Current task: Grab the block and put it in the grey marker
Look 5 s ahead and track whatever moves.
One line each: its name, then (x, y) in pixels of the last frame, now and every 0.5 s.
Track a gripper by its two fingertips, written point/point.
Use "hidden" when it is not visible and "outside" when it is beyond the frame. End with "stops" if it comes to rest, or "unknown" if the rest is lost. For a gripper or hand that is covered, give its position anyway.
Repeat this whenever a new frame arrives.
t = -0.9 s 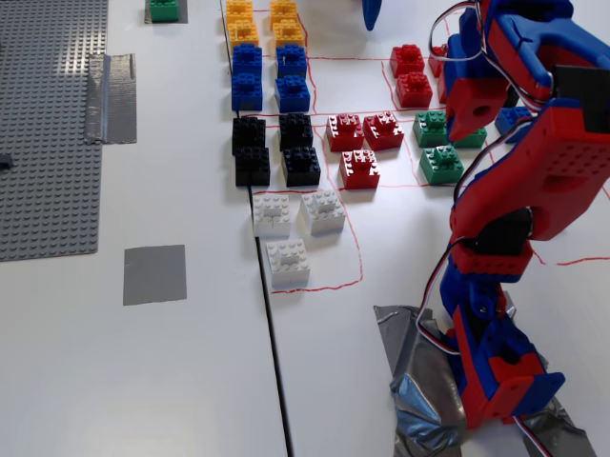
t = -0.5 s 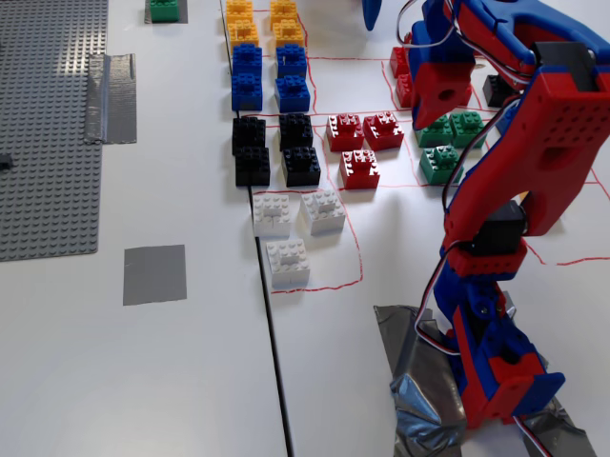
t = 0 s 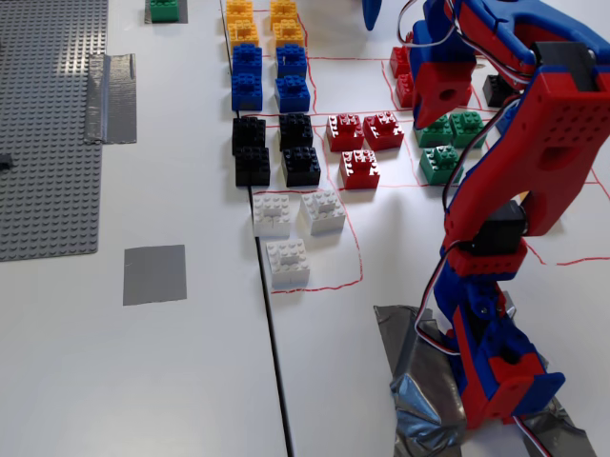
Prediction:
yellow block: (540, 203) (540, 203) (540, 203) (540, 203) (540, 203) (540, 203) (542, 203) (547, 185) (456, 126) (290, 109) (200, 177)
red and blue gripper: (416, 119)/(417, 129) (489, 135)/(488, 147) (516, 147)/(519, 160) (527, 158)/(541, 177) (529, 167)/(556, 195) (528, 174)/(556, 205) (531, 181)/(555, 209) (536, 167)/(562, 193) (441, 110)/(475, 134) (267, 99)/(314, 114) (174, 171)/(225, 179)

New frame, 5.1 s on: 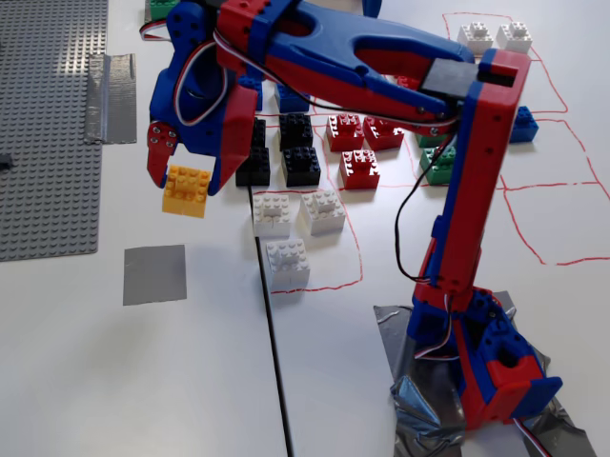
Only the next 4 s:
yellow block: (187, 190) (161, 234) (167, 249) (173, 263) stops
red and blue gripper: (160, 185)/(212, 192) (139, 227)/(186, 236) (131, 230)/(187, 246) (123, 234)/(188, 256) (112, 203)/(167, 224) (165, 162)/(187, 173) (257, 113)/(269, 121) (352, 85)/(360, 93) (423, 76)/(429, 85)

